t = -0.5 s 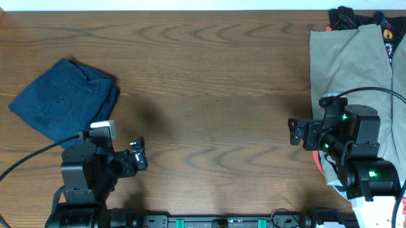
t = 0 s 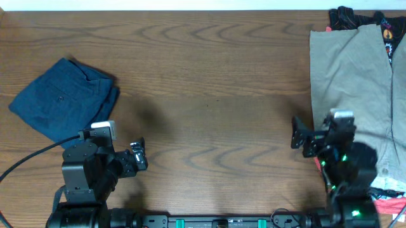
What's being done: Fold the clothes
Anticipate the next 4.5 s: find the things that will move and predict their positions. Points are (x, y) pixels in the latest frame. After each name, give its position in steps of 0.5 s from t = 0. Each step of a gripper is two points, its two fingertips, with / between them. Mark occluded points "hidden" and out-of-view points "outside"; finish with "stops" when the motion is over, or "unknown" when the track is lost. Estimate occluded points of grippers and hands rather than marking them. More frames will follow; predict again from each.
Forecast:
robot's left gripper: (109, 143)/(143, 139) (109, 143)/(143, 140) (109, 143)/(143, 140) (109, 143)/(143, 140) (105, 148)/(141, 145) (112, 142)/(145, 142) (112, 129)/(145, 129) stops
robot's right gripper: (294, 117)/(329, 114) (293, 128)/(327, 124) stops

